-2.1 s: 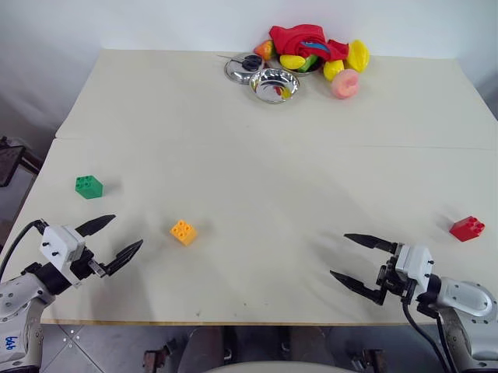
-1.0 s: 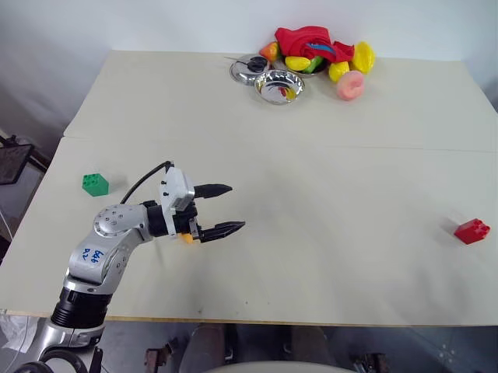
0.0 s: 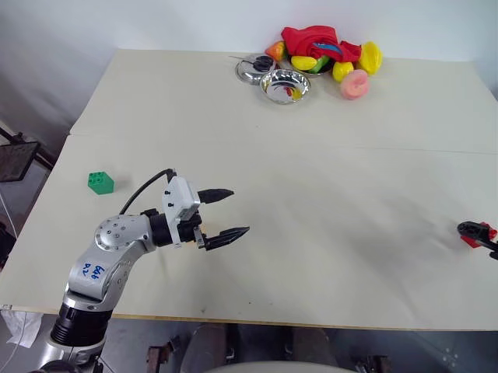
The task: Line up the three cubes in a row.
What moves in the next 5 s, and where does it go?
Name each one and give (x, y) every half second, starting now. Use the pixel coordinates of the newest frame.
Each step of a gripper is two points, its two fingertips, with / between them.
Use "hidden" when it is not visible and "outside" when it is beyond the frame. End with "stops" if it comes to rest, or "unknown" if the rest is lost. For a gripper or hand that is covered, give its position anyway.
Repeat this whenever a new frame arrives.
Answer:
red toy block: (478, 235) (472, 225) (471, 223) (468, 222) (459, 219) (436, 207) (395, 207) (354, 206) (345, 205) stops
green toy block: (100, 183) (100, 183) (100, 183) (98, 183) (93, 187) stops
left gripper: (234, 193)/(250, 228) (233, 191)/(249, 227) (229, 193)/(245, 228) (228, 191)/(245, 226) (227, 192)/(244, 226) (227, 190)/(244, 225) (227, 188)/(244, 224) (227, 185)/(244, 222) (227, 183)/(243, 221) (226, 180)/(241, 218) (225, 183)/(238, 222)
right gripper: (458, 227)/(465, 232) (475, 225)/(460, 235) (471, 227)/(460, 232) (454, 199)/(471, 216) (446, 207)/(456, 224) (427, 201)/(421, 207) (384, 196)/(382, 213) (340, 190)/(343, 219) (344, 191)/(340, 217) (342, 192)/(334, 208) (342, 192)/(337, 212)

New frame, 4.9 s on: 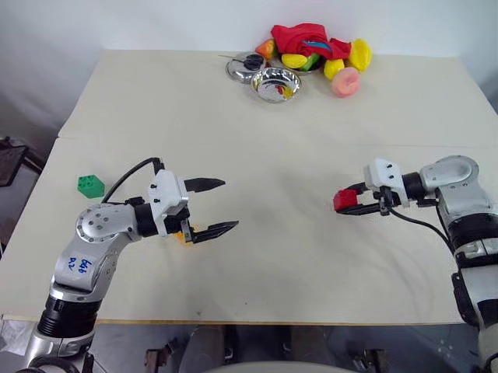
red toy block: (345, 200) (349, 204) (343, 202) (351, 206) (352, 207) (352, 207) (355, 208) stops
green toy block: (91, 186) (90, 186) (85, 190) (94, 184) (94, 184) (113, 177) (171, 153) (266, 172) (319, 204) stops
left gripper: (226, 183)/(239, 221) (220, 185)/(233, 224) (184, 169)/(205, 205) (46, 222)/(87, 229) (35, 222)/(75, 219) (99, 171)/(129, 173) (165, 149)/(182, 159) (265, 166)/(271, 183) (320, 196)/(320, 214) (315, 190)/(315, 212) (302, 167)/(300, 200)
right gripper: (341, 191)/(336, 211) (345, 195)/(340, 215) (331, 169)/(333, 204) (315, 191)/(316, 232) (318, 185)/(312, 228) (329, 178)/(316, 218) (352, 184)/(333, 221) (389, 197)/(363, 231) (418, 214)/(388, 246) (418, 216)/(389, 248) (404, 209)/(378, 242)

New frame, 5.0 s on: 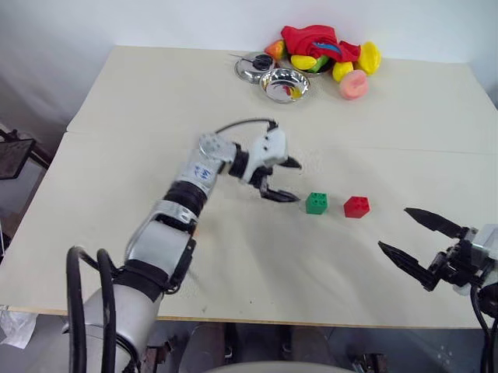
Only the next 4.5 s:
orange toy block: (189, 228) (181, 229) (187, 226) (182, 229) (199, 219) (226, 202) (254, 194) (267, 198) (276, 198) (275, 199)
left gripper: (302, 167)/(300, 200) (188, 166)/(198, 204) (87, 245)/(114, 266) (152, 224)/(176, 248) (193, 212)/(213, 232) (225, 196)/(234, 214) (254, 189)/(257, 205) (268, 193)/(269, 209) (264, 187)/(263, 209) (243, 177)/(240, 209)
right gripper: (404, 209)/(378, 242) (334, 200)/(324, 240) (296, 225)/(299, 274) (308, 220)/(306, 265) (328, 223)/(322, 265) (354, 227)/(343, 267) (373, 231)/(356, 269) (384, 235)/(363, 271) (395, 236)/(372, 271) (398, 234)/(375, 269)

